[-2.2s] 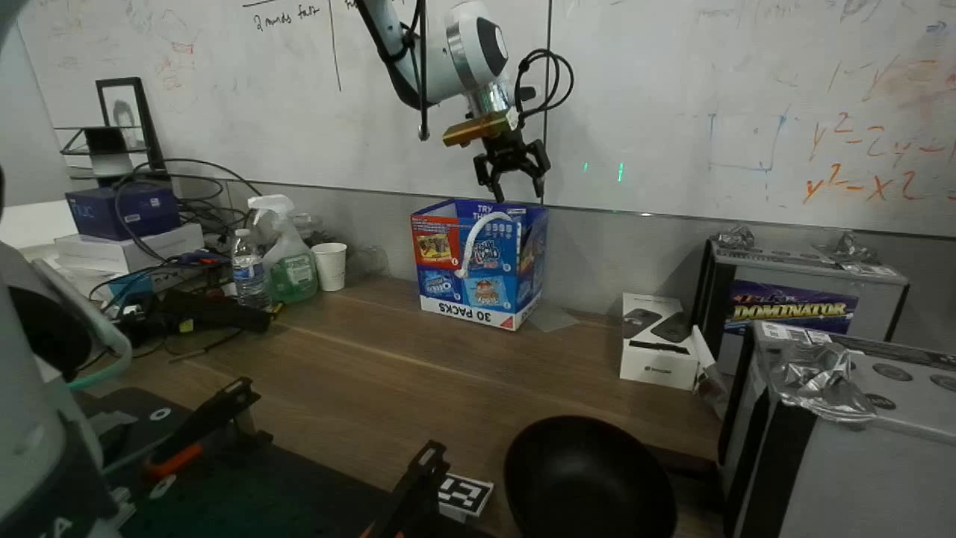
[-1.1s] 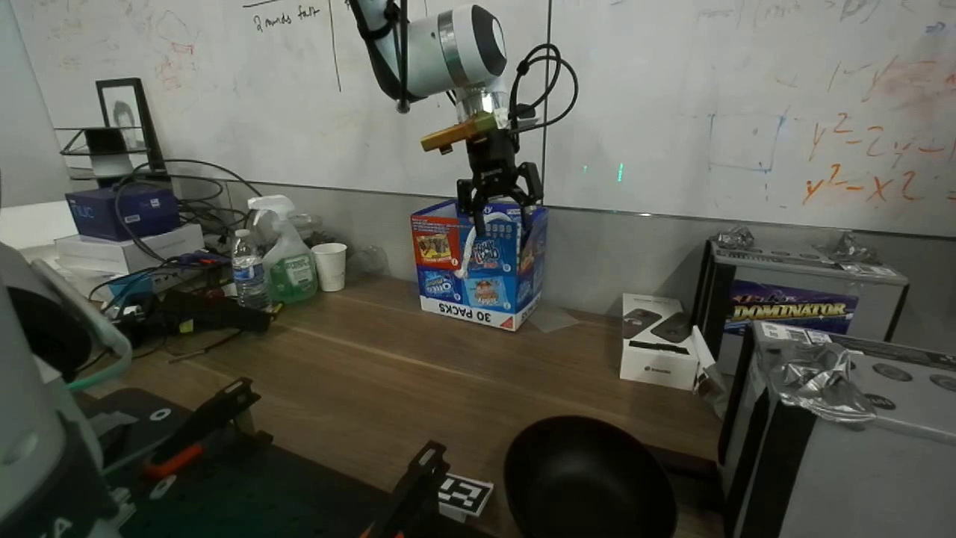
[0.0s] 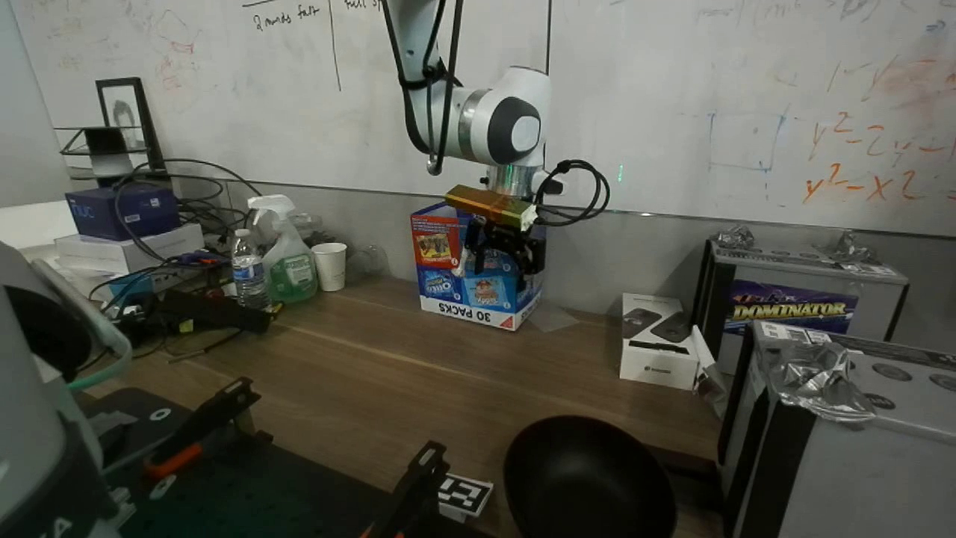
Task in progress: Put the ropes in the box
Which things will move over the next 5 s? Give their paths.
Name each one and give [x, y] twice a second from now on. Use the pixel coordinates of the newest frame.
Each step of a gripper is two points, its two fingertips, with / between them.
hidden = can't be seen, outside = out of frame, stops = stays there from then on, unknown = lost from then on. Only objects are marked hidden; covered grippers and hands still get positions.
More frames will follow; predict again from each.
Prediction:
white rope: [478, 232] [478, 232] [478, 232] hidden hidden hidden [457, 221] stops
gripper: [520, 288]/[480, 274] [504, 292]/[467, 272] [493, 290]/[459, 267] [484, 276]/[451, 253] [472, 256]/[438, 236] [462, 242]/[426, 225] [455, 227]/[418, 213] [447, 219]/[409, 205] [433, 206]/[395, 193] [438, 203]/[400, 190] [444, 200]/[406, 190]

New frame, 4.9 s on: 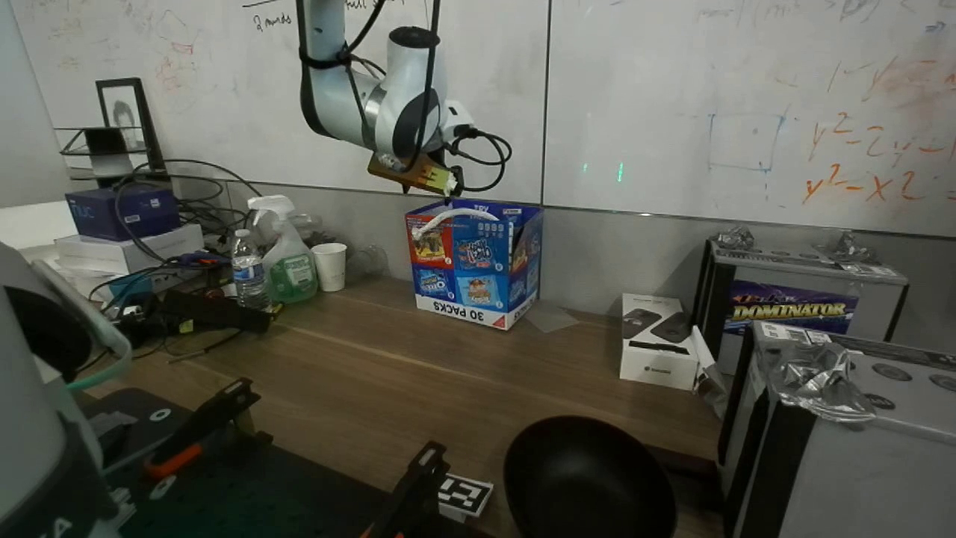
gripper: [445, 201]/[407, 191] [459, 187]/[421, 182] [481, 238]/[442, 236] [441, 238]/[404, 240] [445, 237]/[408, 238] [445, 237]/[409, 233] [439, 225]/[405, 217] [435, 219]/[402, 208] [433, 213]/[400, 202] [427, 205]/[393, 193] [427, 207]/[393, 197]

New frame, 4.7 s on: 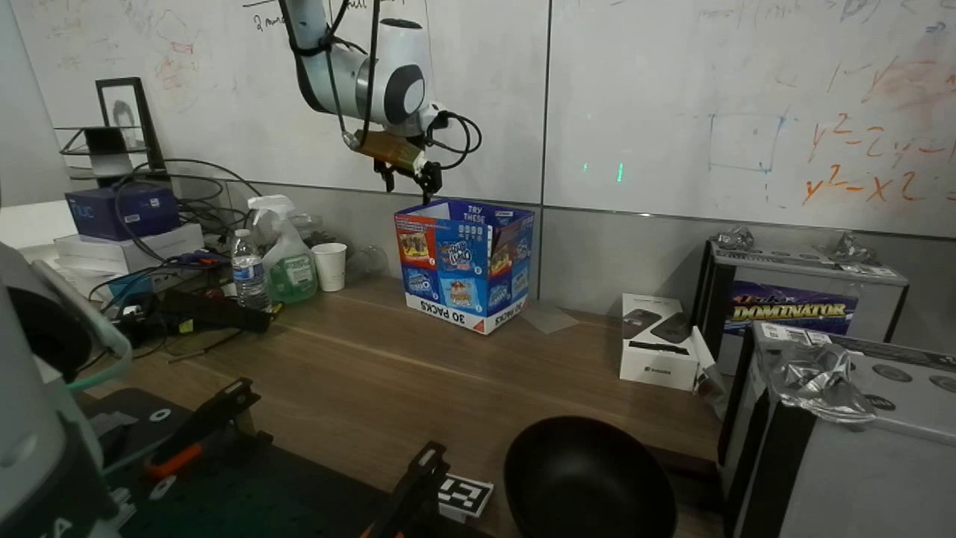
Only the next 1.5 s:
gripper: [425, 203]/[392, 191] [449, 204]/[412, 201] [504, 152]/[456, 165] [519, 112]/[451, 127]

